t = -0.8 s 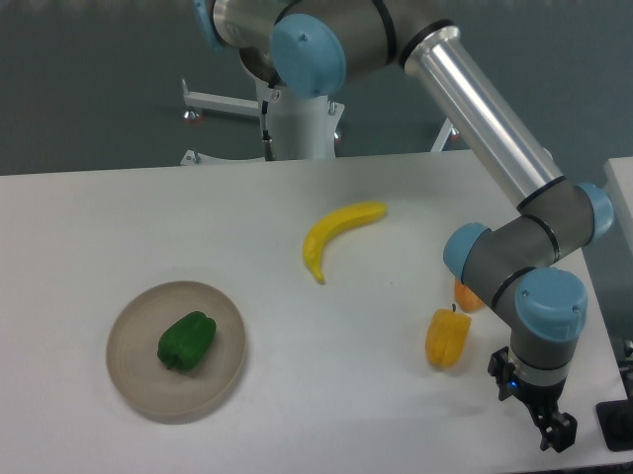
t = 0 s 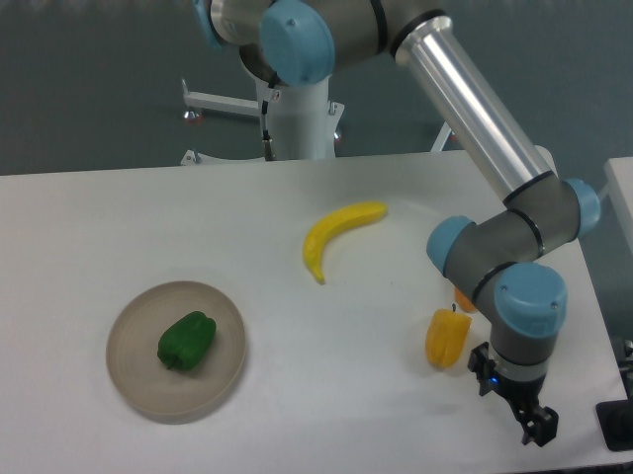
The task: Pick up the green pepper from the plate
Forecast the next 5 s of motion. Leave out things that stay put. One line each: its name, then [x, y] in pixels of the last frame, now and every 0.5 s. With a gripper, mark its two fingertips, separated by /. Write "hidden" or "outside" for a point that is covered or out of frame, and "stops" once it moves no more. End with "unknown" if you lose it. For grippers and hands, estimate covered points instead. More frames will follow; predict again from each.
green pepper: [187, 341] [187, 341] [187, 341] [187, 341] [187, 341] [187, 341] [186, 341] [183, 342] [187, 347] [292, 329] [325, 326]
gripper: [530, 441]/[489, 395] [464, 398]/[418, 361] [356, 362]/[302, 338] [265, 345]/[214, 321] [230, 337]/[183, 311] [218, 338]/[173, 312] [212, 346]/[171, 321] [199, 343]/[180, 331] [199, 346]/[181, 335] [311, 327]/[292, 314] [367, 324]/[347, 311]

